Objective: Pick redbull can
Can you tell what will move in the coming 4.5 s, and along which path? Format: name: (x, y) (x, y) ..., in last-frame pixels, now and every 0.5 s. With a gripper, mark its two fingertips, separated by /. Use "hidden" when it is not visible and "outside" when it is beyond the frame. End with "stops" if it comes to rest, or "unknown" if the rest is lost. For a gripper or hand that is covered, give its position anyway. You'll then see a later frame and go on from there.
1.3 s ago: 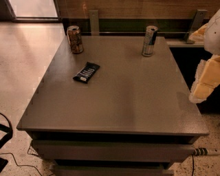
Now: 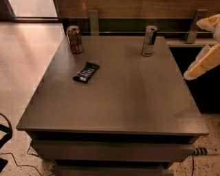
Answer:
robot gripper: (186, 76)/(198, 23) (179, 68)/(196, 21) (173, 59)/(193, 19) (167, 52)/(192, 19) (163, 48)/(191, 24) (153, 49)/(179, 29) (145, 48)/(168, 31) (140, 46)/(157, 31) (140, 42)/(149, 34) (141, 41)/(145, 36)

